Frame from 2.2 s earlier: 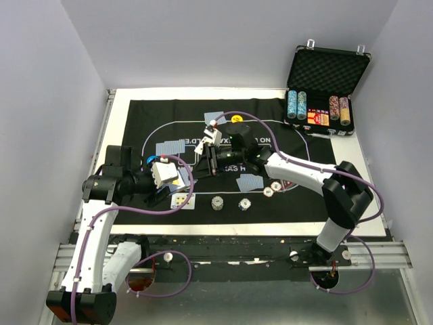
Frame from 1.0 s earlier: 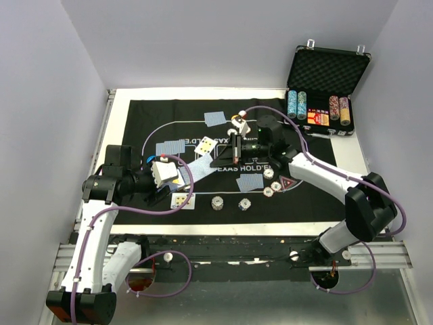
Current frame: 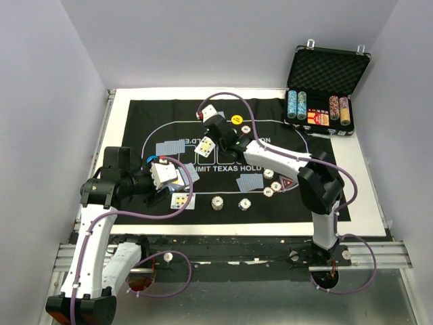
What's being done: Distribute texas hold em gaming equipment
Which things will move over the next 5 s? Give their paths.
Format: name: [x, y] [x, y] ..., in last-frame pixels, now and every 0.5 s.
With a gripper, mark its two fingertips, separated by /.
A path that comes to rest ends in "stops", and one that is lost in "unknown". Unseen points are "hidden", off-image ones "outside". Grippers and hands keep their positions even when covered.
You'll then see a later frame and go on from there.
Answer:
robot's right gripper: [226, 135]/[226, 135] [215, 148]/[215, 148] [206, 157]/[206, 157] [204, 159]/[209, 154] [210, 159]/[222, 150] [209, 139]/[224, 135] [197, 168]/[206, 168] [191, 175]/[198, 176] [191, 175]/[196, 177] [197, 172]/[199, 172] [202, 172]/[202, 172]

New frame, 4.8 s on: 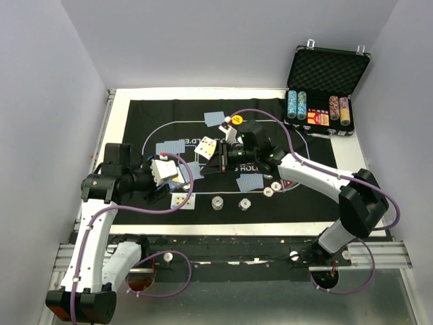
playing card with red pips: [192, 171] [192, 171] [192, 171] [192, 169] [197, 167] [202, 165] [206, 163] [212, 168] [204, 186] [205, 186] [208, 186]
robot's right gripper: [201, 173]/[202, 173] [201, 170]/[208, 172] [197, 169]/[203, 173] [192, 174]/[196, 177] [200, 171]/[202, 172] [207, 168]/[208, 169] [210, 163]/[212, 163] [220, 151]/[220, 151] [222, 148]/[226, 148] [205, 183]/[212, 181] [199, 195]/[205, 194]

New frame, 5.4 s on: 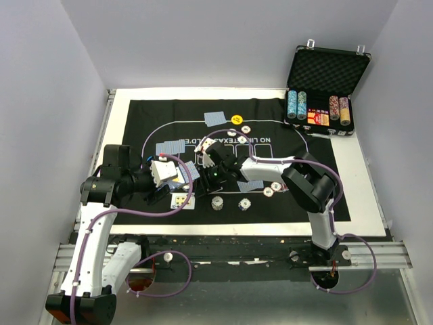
playing card with red pips: [210, 186] [212, 182] [225, 175] [223, 173] [221, 171] [216, 160] [217, 158] [217, 158] hidden hidden [217, 158]
blue-backed playing card: [189, 172] [189, 172] [189, 172] [189, 172] [189, 172] [189, 172] [189, 171] [189, 171] [189, 171] [195, 169] [199, 167]
robot's right gripper: [196, 196]/[201, 194] [201, 190]/[205, 188] [212, 179]/[217, 177] [224, 187]/[229, 185] [223, 181]/[227, 180] [221, 167]/[224, 167] [225, 160]/[230, 159] [202, 149]/[215, 148] [188, 171]/[200, 169] [193, 170]/[198, 170] [204, 167]/[205, 167]

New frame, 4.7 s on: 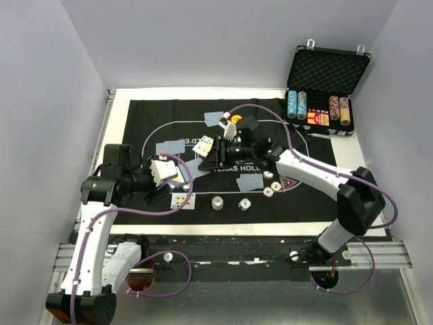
blue-backed playing card: [198, 168] [201, 166] [215, 155] [232, 151] [239, 154] [240, 155] [239, 155] [239, 155] [239, 155] hidden hidden
robot's right gripper: [199, 168]/[203, 168] [206, 163]/[207, 163] [224, 149]/[224, 149] [240, 142]/[240, 142] [249, 149]/[249, 149] [246, 149]/[254, 152] [238, 134]/[253, 139] [189, 163]/[203, 164] [186, 170]/[196, 171] [189, 171]/[194, 171] [195, 165]/[201, 166]

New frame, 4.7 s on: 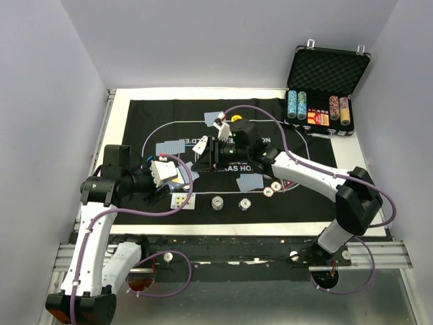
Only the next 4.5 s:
blue-backed playing card: [188, 172] [189, 172] [191, 171] [199, 167] [206, 164] [225, 152] [238, 148] [242, 154] stops
blue card deck box: [175, 178] [175, 178] [175, 178] [175, 178] [175, 178] [175, 178] [175, 178] [175, 180] [174, 190] [173, 200]
robot's right gripper: [193, 167]/[197, 168] [193, 168]/[200, 169] [193, 171]/[195, 171] [203, 165]/[203, 165] [213, 161]/[213, 161] [228, 149]/[228, 149] [247, 151]/[247, 151] [248, 151]/[254, 154] [247, 137]/[261, 143] [249, 132]/[266, 139]

